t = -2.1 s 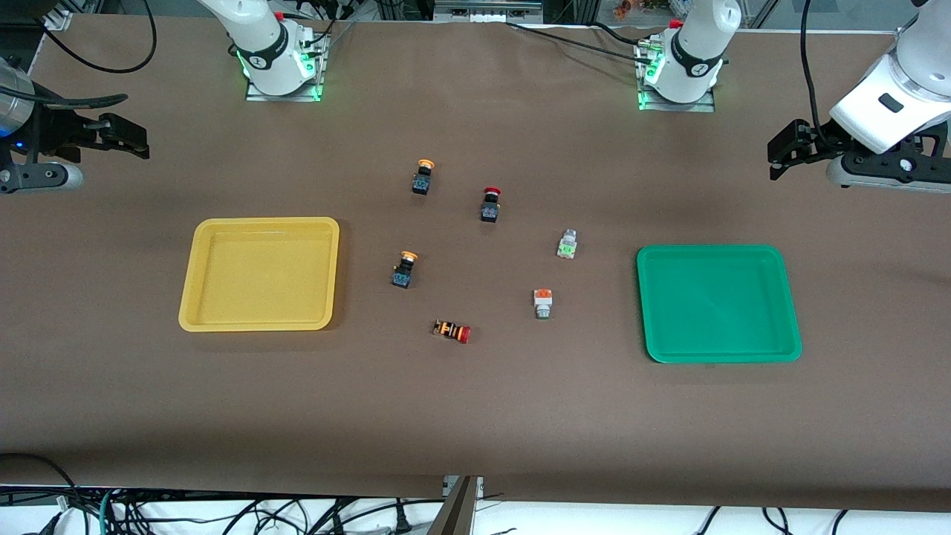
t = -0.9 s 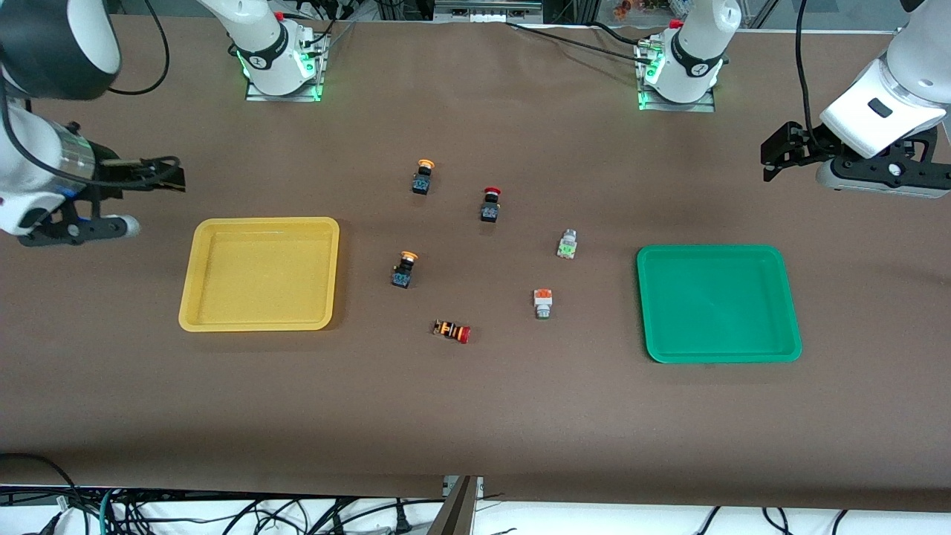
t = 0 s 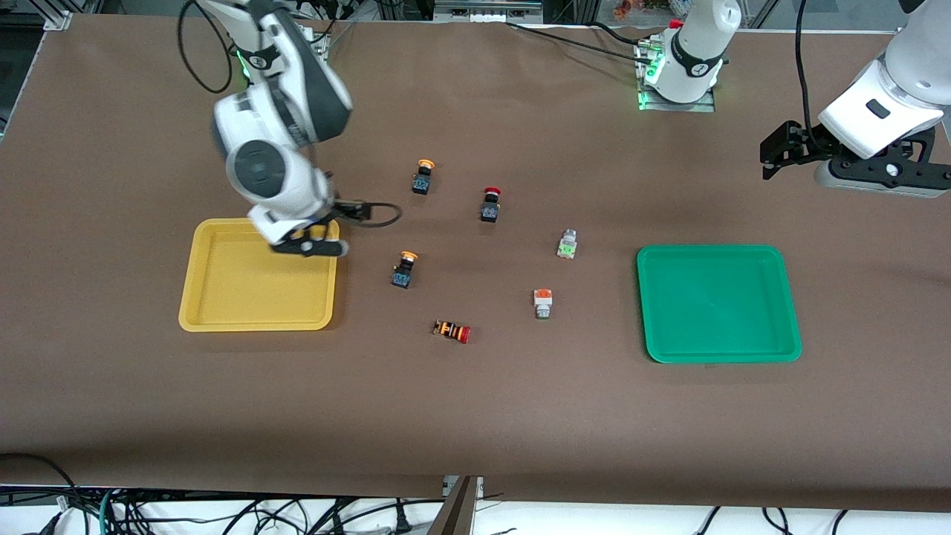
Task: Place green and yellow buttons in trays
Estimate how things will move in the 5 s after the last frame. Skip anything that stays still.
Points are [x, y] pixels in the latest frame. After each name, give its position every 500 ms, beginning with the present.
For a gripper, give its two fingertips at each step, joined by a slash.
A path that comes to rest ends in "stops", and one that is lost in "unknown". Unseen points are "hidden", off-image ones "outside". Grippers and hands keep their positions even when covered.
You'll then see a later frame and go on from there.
yellow-capped black button: [423, 177] [423, 177] hidden hidden hidden hidden [257, 245] [235, 257] [232, 259] hidden [232, 259]
green and white button: [566, 244] [566, 244] [566, 244] [566, 244] hidden hidden hidden hidden hidden hidden [682, 291]
robot's left gripper: [767, 173]/[831, 180] [767, 172]/[831, 179] [761, 155]/[822, 162] [654, 221]/[703, 230] [565, 233]/[606, 240] [547, 242]/[584, 250] [556, 243]/[573, 248] [621, 246]/[637, 255] [684, 276]/[697, 289] [666, 276]/[689, 303] [594, 269]/[626, 299]
robot's right gripper: [316, 214]/[359, 217] [380, 195]/[418, 203] [405, 184]/[441, 192] [403, 183]/[438, 190] [412, 186]/[427, 188] [350, 222]/[367, 223] [244, 255]/[262, 255] [222, 268]/[239, 267] [230, 277]/[270, 269] [314, 275]/[357, 270] [363, 271]/[402, 278]

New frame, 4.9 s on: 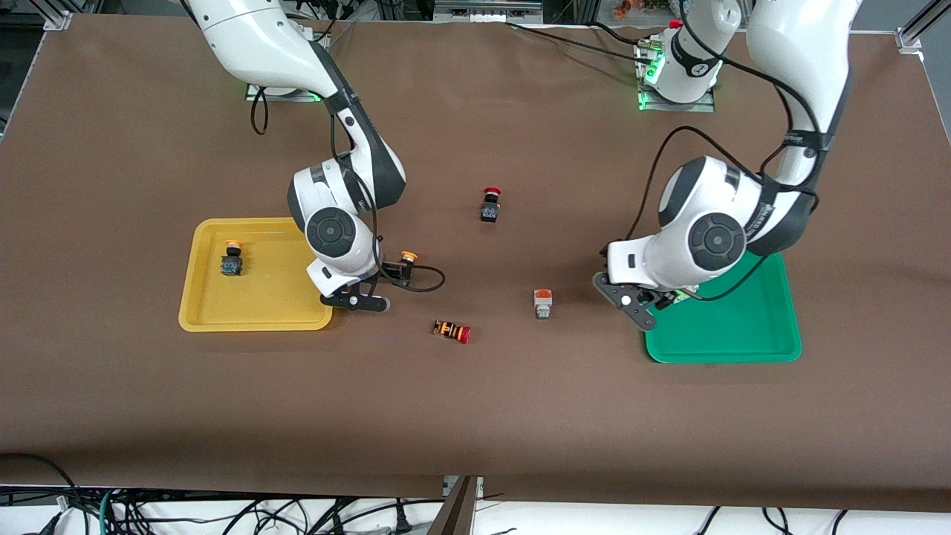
yellow-capped black button: [404, 269] [404, 269] [404, 269] [363, 266] [326, 267] [289, 269] stops
orange and white button: [542, 303] hidden hidden hidden hidden hidden hidden hidden hidden [739, 318] [739, 318]
robot's left gripper: [609, 265]/[641, 295] [534, 287]/[566, 312] [530, 288]/[562, 310] [525, 285]/[557, 306] [532, 293]/[551, 306] [573, 287]/[592, 299] [669, 289]/[687, 306] [721, 303]/[736, 322] [724, 297]/[751, 330] [743, 266]/[787, 295] [783, 227]/[848, 241]
robot's right gripper: [358, 271]/[398, 277] [383, 272]/[420, 281] [392, 278]/[411, 282] [349, 278]/[366, 279] [272, 280]/[290, 278] [271, 279]/[293, 276] [253, 277]/[295, 272] [212, 256]/[258, 249] [133, 169]/[190, 160] [90, 127]/[155, 119] [96, 130]/[159, 123]

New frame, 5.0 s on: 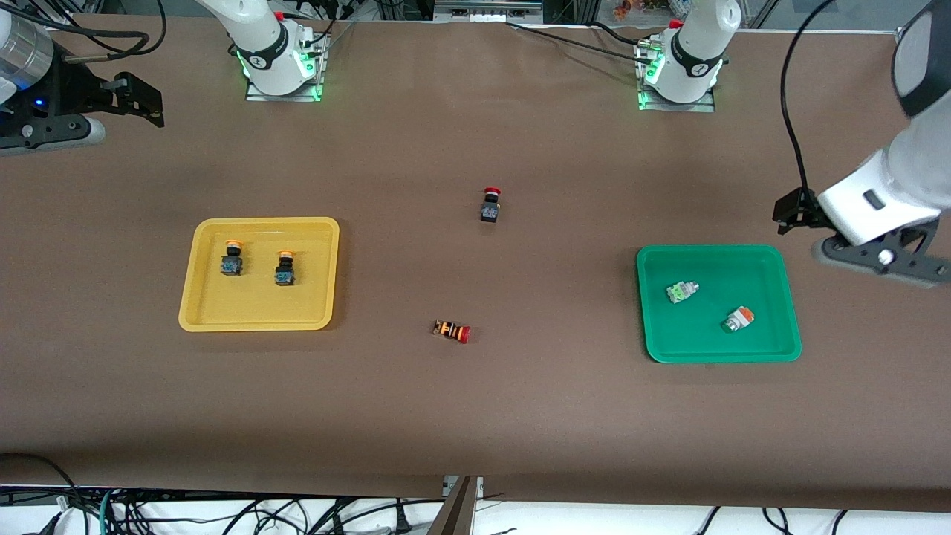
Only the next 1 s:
robot's left gripper: [782, 228]/[847, 244] [779, 189]/[842, 187] [768, 186]/[830, 184]

